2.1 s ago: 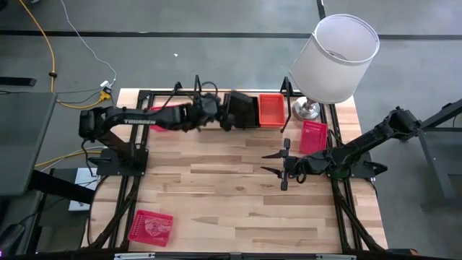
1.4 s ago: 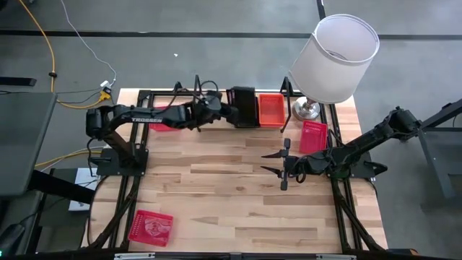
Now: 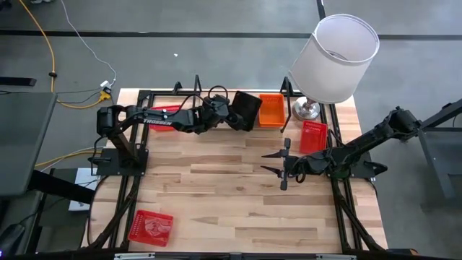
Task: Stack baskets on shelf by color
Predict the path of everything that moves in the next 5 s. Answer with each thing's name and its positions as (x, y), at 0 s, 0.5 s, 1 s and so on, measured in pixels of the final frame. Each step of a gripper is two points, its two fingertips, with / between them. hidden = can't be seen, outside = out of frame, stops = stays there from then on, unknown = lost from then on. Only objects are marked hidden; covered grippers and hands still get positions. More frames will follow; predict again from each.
robot's left gripper: (233, 106)/(234, 106) (236, 107)/(237, 107) (234, 104)/(239, 107) (233, 103)/(235, 104) (236, 103)/(236, 103) (236, 106)/(236, 106) (227, 106)/(227, 106) (229, 116)/(229, 116) (235, 114)/(235, 114) (232, 104)/(232, 104) (221, 136)/(221, 136)

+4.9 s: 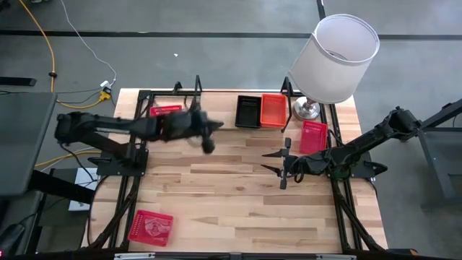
red plastic basket: (313, 138) (313, 138) (313, 138) (313, 138) (313, 138) (314, 136) (305, 150) (293, 167) (269, 148) (244, 129) (220, 110)
robot's left gripper: (224, 124)/(224, 124) (208, 158)/(208, 158) (204, 150)/(204, 150) (204, 154)/(204, 154) (204, 156)/(204, 156) (203, 156)/(203, 156) (192, 155)/(192, 155) (184, 145)/(184, 145) stops
robot's right gripper: (261, 165)/(262, 157) (261, 165)/(262, 157) (258, 170)/(258, 162) (301, 159)/(305, 153) (307, 155)/(311, 150) (306, 151)/(311, 146) (311, 154)/(314, 150) (291, 183)/(291, 183) (227, 186)/(227, 186) (217, 131)/(217, 131) (219, 126)/(219, 126)

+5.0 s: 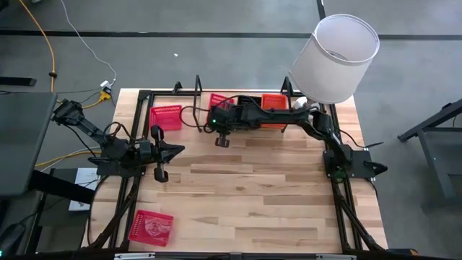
red plastic basket: (166, 118) (166, 118) (166, 118) (166, 118) (166, 118) (166, 118) (166, 118) (166, 118) (165, 118) (163, 118) (157, 125)
robot's left gripper: (184, 147)/(184, 147) (184, 148)/(184, 148) (185, 149)/(185, 149) (186, 150)/(186, 150) (187, 151)/(187, 151) (193, 140)/(193, 140) (176, 128)/(178, 132) (166, 124)/(170, 133) (166, 121)/(169, 129) (166, 129)/(166, 129) (161, 137)/(161, 137)
robot's right gripper: (219, 126)/(219, 126) (220, 128)/(220, 128) (221, 131)/(222, 123) (237, 146)/(237, 138) (263, 151)/(264, 144) (269, 152)/(270, 146) stops

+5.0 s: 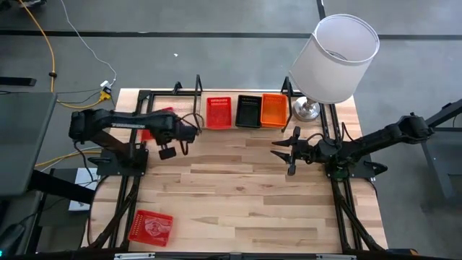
red plastic basket: (157, 125) (198, 121) (216, 117) (219, 112) (222, 108) (221, 109) (221, 113) stops
robot's left gripper: (161, 137)/(161, 137) (191, 134)/(191, 134) (205, 104)/(205, 104) (214, 105)/(214, 105) (210, 107)/(210, 107) (210, 109)/(209, 109) (213, 110)/(208, 111) (214, 97)/(209, 101) (238, 144)/(236, 150) (222, 169)/(220, 173) (188, 204)/(187, 208)

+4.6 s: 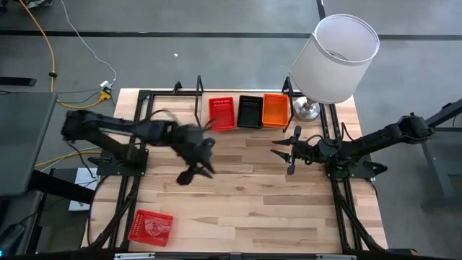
red plastic basket: (151, 227) (151, 227) (151, 227) (151, 227) (151, 228) (152, 226) (171, 205) (226, 137) (223, 102) (226, 105) (223, 108)
robot's left gripper: (215, 174)/(213, 178) (182, 213)/(180, 217) (166, 218)/(165, 223) (161, 208)/(160, 215) (156, 212)/(154, 218) (158, 210)/(156, 216) (172, 200)/(172, 200) (221, 122)/(221, 122) (213, 101)/(213, 101) (216, 102)/(216, 102) (212, 106)/(212, 106)

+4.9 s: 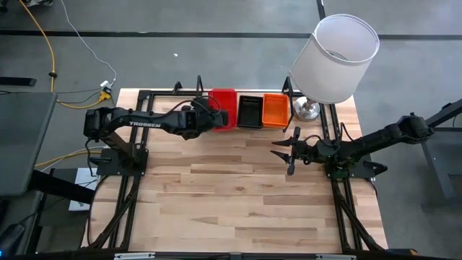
robot's left gripper: (212, 105)/(212, 105) (213, 110)/(213, 111) (213, 110)/(215, 110) (214, 108)/(221, 110) (211, 102)/(218, 104) (215, 104)/(215, 104) (215, 101)/(215, 101) (230, 148)/(230, 148) (191, 138)/(191, 138) (183, 148)/(183, 148) (182, 139)/(182, 139)
robot's right gripper: (270, 150)/(271, 144) (270, 150)/(271, 144) (270, 150)/(271, 144) (270, 150)/(271, 144) (270, 150)/(271, 144) (270, 150)/(271, 144) (270, 150)/(271, 144) (270, 150)/(271, 144) (270, 150)/(271, 144) (270, 150)/(271, 144) (279, 144)/(279, 142)

